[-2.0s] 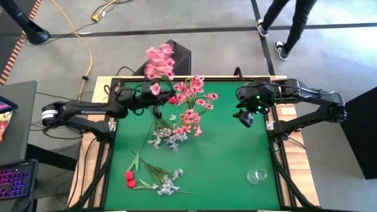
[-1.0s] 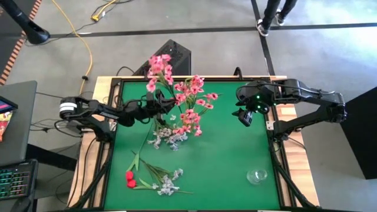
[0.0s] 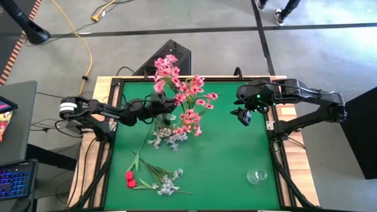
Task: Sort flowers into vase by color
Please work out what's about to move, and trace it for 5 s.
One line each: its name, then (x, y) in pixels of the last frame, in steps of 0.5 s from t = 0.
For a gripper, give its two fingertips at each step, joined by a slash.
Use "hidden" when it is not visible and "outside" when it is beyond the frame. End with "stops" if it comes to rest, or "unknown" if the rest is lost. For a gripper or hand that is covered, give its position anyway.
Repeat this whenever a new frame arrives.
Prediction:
pink flower bunch: (168, 82) (176, 90) (182, 101) (184, 108) (181, 106) (178, 105) (178, 104) stops
pink flower bunch: (192, 108) (192, 111) (193, 113) stops
robot's left gripper: (182, 101)/(182, 101) (186, 106)/(186, 106) (188, 115)/(188, 115) (188, 119)/(188, 119) (188, 121)/(187, 121) (186, 118)/(185, 123) (174, 120)/(173, 124) (160, 116)/(160, 121) (150, 107)/(148, 111) (152, 110)/(149, 114) (152, 112)/(149, 116)

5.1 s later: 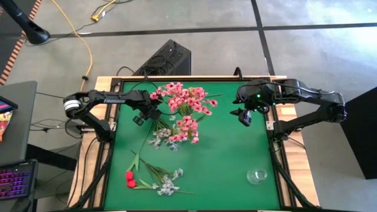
robot's left gripper: (153, 113)/(150, 116) (151, 116)/(151, 116) (145, 110)/(145, 110) (145, 102)/(145, 102) (145, 108)/(143, 113) (146, 108)/(143, 114) (148, 105)/(145, 110) (151, 107)/(148, 112) (149, 111)/(146, 116) (141, 113)/(138, 118) (145, 111)/(142, 116)

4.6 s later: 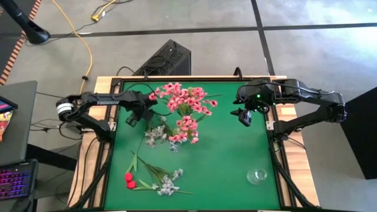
white flower bunch: (155, 128) (157, 126) (159, 124) (158, 112) (152, 63) (161, 36) (181, 33) (201, 30) (210, 28) (211, 26) (229, 26)
robot's left gripper: (143, 112)/(140, 117) (144, 112)/(141, 116) (140, 116)/(139, 117) (141, 98)/(141, 98) (127, 62)/(127, 62) (151, 33)/(151, 33) (191, 34)/(191, 34) (208, 51)/(208, 51) (208, 52)/(208, 52) (209, 52)/(209, 52) (195, 49)/(197, 55)
robot's right gripper: (230, 113)/(233, 104) (230, 113)/(233, 104) (230, 113)/(233, 104) (230, 113)/(233, 104) (228, 107)/(233, 98) (232, 89)/(237, 80) (225, 54)/(228, 46) (209, 58)/(211, 50) (206, 59)/(206, 53) (206, 56)/(206, 55) (225, 51)/(225, 51)

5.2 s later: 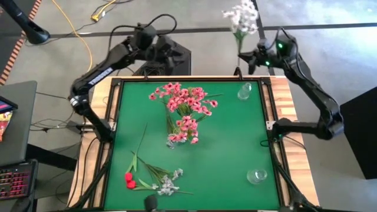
white flower bunch: (242, 26) (244, 37) (246, 47) (247, 54) (243, 55) (241, 58) (238, 62) (238, 64) stops
robot's left gripper: (182, 56)/(184, 62) (169, 74)/(171, 78) (165, 79)/(167, 82) stops
robot's right gripper: (237, 55)/(238, 55) (248, 68)/(248, 67) (249, 70)/(250, 70) (248, 73)/(248, 73) (247, 74)/(247, 73) (246, 78)/(247, 78) (246, 79)/(247, 79) (245, 83)/(246, 83) (245, 84)/(246, 83) (245, 84)/(247, 83) (245, 88)/(250, 84)

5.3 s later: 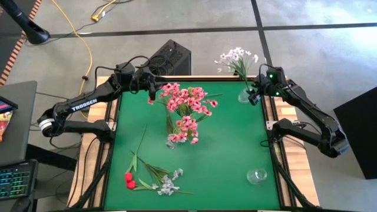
white flower bunch: (239, 67) (239, 67) (240, 66) (241, 66) (245, 66) (251, 67) (255, 73) (252, 78) stops
robot's left gripper: (165, 79)/(167, 83) (165, 79)/(167, 83) (165, 79)/(167, 83) (165, 79)/(167, 83) (165, 79)/(167, 83) (165, 79)/(167, 83) (165, 78)/(167, 82) (165, 78)/(167, 82) (165, 81)/(167, 85) (160, 95)/(161, 99) (159, 113)/(158, 118)
robot's right gripper: (246, 91)/(251, 85) (244, 84)/(250, 78) (240, 79)/(246, 73) (244, 76)/(245, 76) (249, 75)/(249, 75) (252, 79)/(252, 79) (253, 85)/(253, 85) (250, 87)/(254, 85) (250, 90)/(258, 86) (246, 93)/(252, 88) (238, 111)/(239, 104)

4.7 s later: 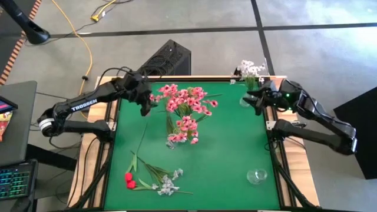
white flower bunch: (173, 128) (173, 128) (173, 128) (172, 128) (172, 128) (172, 128) (177, 127) (168, 110) (158, 83) (149, 41) (152, 16)
robot's left gripper: (156, 101)/(157, 106) (162, 110)/(161, 115) (170, 109)/(167, 113) (170, 108)/(167, 112) (168, 108)/(165, 112) (167, 112)/(163, 115) (162, 116)/(161, 116) (153, 104)/(153, 104) (131, 71)/(131, 71) (136, 54)/(136, 54) (161, 38)/(161, 39)
robot's right gripper: (242, 99)/(246, 93) (237, 119)/(238, 113) (236, 127)/(236, 120) (236, 128)/(236, 121) (236, 128)/(236, 121) (234, 131)/(235, 124) (232, 136)/(232, 129) (228, 135)/(228, 128) (227, 134)/(226, 126) (227, 133)/(226, 125) (229, 103)/(229, 92)

